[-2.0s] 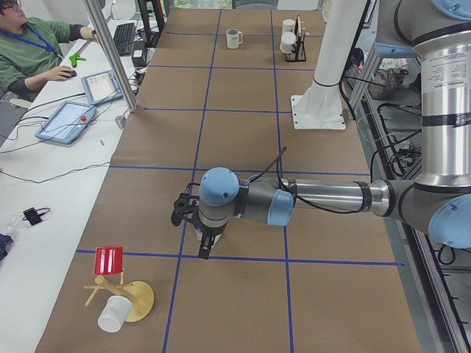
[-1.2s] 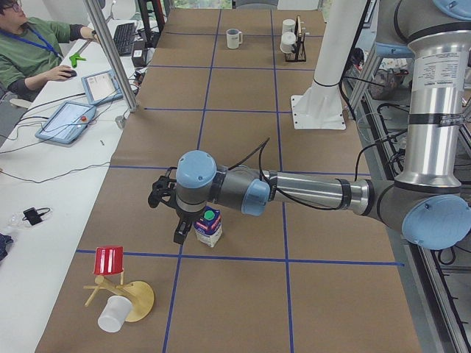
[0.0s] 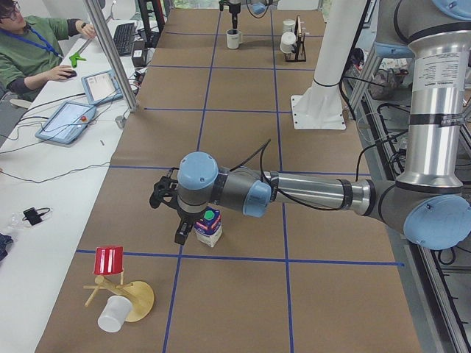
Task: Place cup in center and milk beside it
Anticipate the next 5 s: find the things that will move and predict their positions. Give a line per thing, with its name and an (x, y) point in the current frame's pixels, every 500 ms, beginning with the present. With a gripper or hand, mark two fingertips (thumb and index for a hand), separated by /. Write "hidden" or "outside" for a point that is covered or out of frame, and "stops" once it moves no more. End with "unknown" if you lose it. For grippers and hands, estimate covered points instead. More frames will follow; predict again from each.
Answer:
white mug: (234, 39) (234, 39) (233, 45) (229, 59) (225, 74) (225, 84) (229, 91) (233, 98) stops
hand on the left: (69, 68)/(75, 71) (50, 62)/(55, 66) (40, 58)/(44, 62) (45, 59)/(49, 63) (50, 59)/(54, 64) stops
hand on the right: (89, 37)/(94, 37) (58, 55)/(62, 59) (39, 67)/(42, 75) (40, 71)/(43, 78) (41, 74)/(44, 81) stops
robot's right gripper: (235, 34)/(235, 29) (236, 37)/(235, 35) (232, 35)/(232, 35) (219, 43)/(219, 43) (221, 70)/(221, 69) (230, 84)/(230, 83) (234, 92)/(234, 91) (235, 93)/(235, 93) (234, 97)/(234, 96) (227, 92)/(230, 85) (206, 50)/(208, 42)

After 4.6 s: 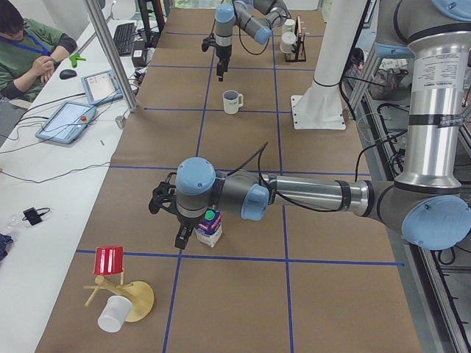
blue and white milk carton: (208, 227) (208, 227) (208, 227) (208, 227) (208, 227) (208, 227) (209, 227) (209, 227) (209, 218) (209, 208) (209, 183)
robot's left gripper: (183, 243)/(194, 217) (180, 237)/(192, 213) (178, 228)/(191, 204) (181, 212)/(192, 189) (192, 214)/(204, 194) (199, 223)/(211, 203) (199, 225)/(211, 205) (205, 226)/(213, 212) (206, 226)/(213, 213) (206, 212)/(212, 199) (202, 175)/(203, 165)
robot's right gripper: (221, 82)/(225, 73) (203, 38)/(204, 30) (215, 13)/(213, 6) (232, 4)/outside stops

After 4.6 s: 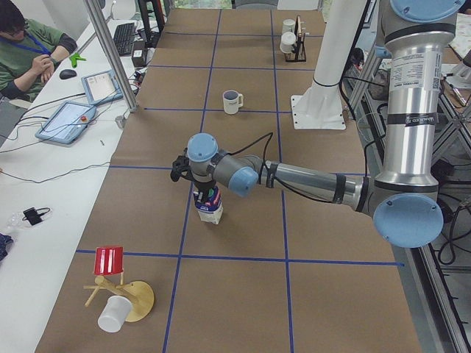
blue and white milk carton: (209, 205) (209, 173) (211, 147) (219, 131) (227, 115) (232, 105) stops
robot's left gripper: (204, 200)/(208, 190) (203, 169)/(204, 159) (209, 140)/(209, 131) (223, 106)/(223, 99) (230, 98)/(230, 92) (231, 98)/(231, 92) (230, 101)/(230, 92) (229, 96)/(230, 83) (213, 114)/(219, 101) (182, 169)/(190, 151) (186, 233)/(193, 210)

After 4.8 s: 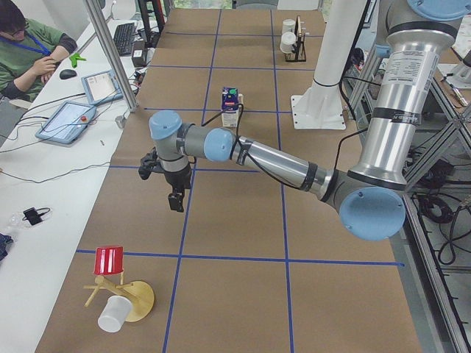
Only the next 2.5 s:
robot's left gripper: (181, 209)/(188, 188) (195, 249)/(201, 224) (196, 248)/(203, 223) (195, 245)/(202, 220) (198, 248)/(205, 223) (201, 250)/(207, 225)

